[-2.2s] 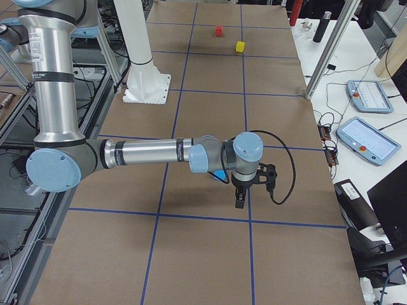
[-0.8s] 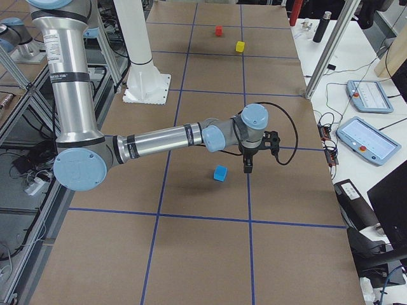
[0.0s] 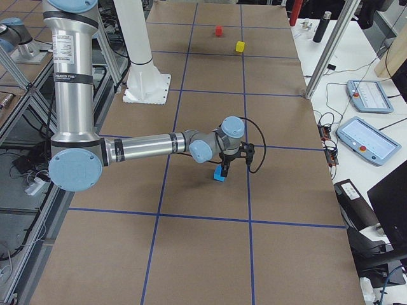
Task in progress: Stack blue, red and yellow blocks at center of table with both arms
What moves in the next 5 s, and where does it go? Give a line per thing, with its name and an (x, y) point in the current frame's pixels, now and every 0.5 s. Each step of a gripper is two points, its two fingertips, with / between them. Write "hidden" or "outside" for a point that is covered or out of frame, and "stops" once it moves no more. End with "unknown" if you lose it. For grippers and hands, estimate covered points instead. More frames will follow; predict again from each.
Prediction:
blue block: (220, 173) (221, 173) (222, 172) (223, 170) (233, 130) (239, 93) (229, 80) (227, 84) (226, 87) (225, 90) (225, 90)
robot's right gripper: (228, 157)/(225, 174) (220, 160)/(217, 176) (217, 166)/(214, 182) (220, 167)/(219, 176) (238, 133)/(237, 142) (236, 89)/(238, 96) (226, 76)/(226, 81) (223, 82)/(223, 87) (223, 84)/(223, 90) (224, 79)/(224, 89) (239, 75)/(239, 86)

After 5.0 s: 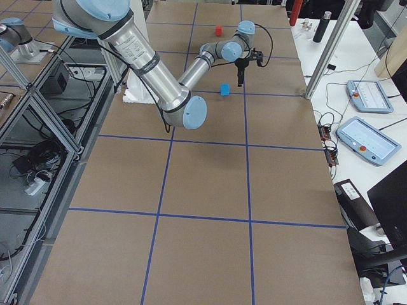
red block: (219, 30) (219, 30) (219, 30) (219, 30) (219, 30) (219, 30) (221, 34) (228, 45) (235, 57) hidden hidden
robot's left gripper: outside/(232, 3) (228, 10)/(229, 15) (223, 16)/(224, 22) (220, 22)/(221, 28) (218, 23)/(218, 29) (217, 26)/(217, 32) (218, 28)/(218, 31) (226, 27)/(227, 31) (233, 51)/(234, 56) (232, 70)/(234, 75) (225, 76)/(227, 82)
robot's right gripper: (239, 75)/(239, 86) (254, 95)/(257, 107) (258, 107)/(261, 120) (258, 109)/(261, 122) (257, 111)/(261, 124) (257, 113)/(260, 126) (257, 113)/(260, 126) (258, 114)/(261, 127) (258, 116)/(261, 130) stops

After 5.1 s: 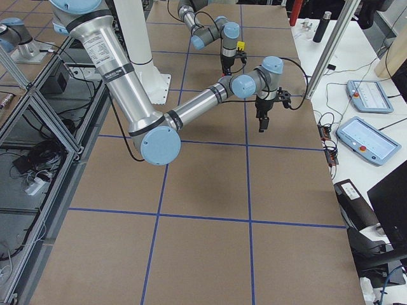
robot's left gripper: (224, 77)/(226, 83) (222, 79)/(224, 84) (223, 80)/(224, 85) (223, 77)/(225, 86) (229, 64)/(231, 72) (235, 36)/(233, 43) (236, 33)/(231, 40) (236, 36)/(231, 43) (238, 37)/(234, 44) (241, 38)/(238, 45) (243, 41)/(240, 47)

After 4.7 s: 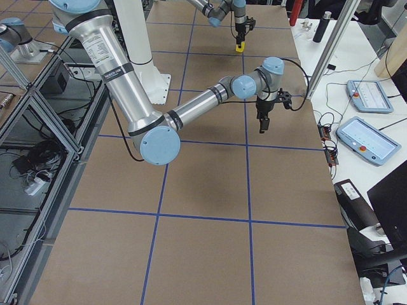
yellow block: (240, 46) (240, 42) (241, 38) (239, 37) (232, 42) (230, 52) (228, 62) (226, 72) (226, 73) stops
robot's left gripper: (242, 39)/(239, 46) (243, 42)/(240, 48) (242, 41)/(241, 44) (243, 29)/(243, 33) (236, 35)/(238, 39) (227, 57)/(230, 62) (231, 67)/(233, 72) (229, 69)/(231, 74) (228, 70)/(231, 75) stops

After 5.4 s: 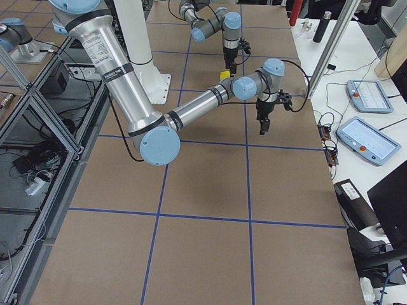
robot's left gripper: (227, 69)/(231, 77) (228, 65)/(232, 74) (228, 36)/(229, 43) (230, 11)/(229, 19) outside outside outside stops
robot's right gripper: (258, 120)/(261, 134) (259, 120)/(262, 133) (259, 120)/(263, 133) (263, 128)/(267, 141) (263, 153)/(265, 170) (253, 169)/(252, 190) (236, 177)/(233, 198) (229, 178)/(225, 199) (225, 185)/(222, 206) stops

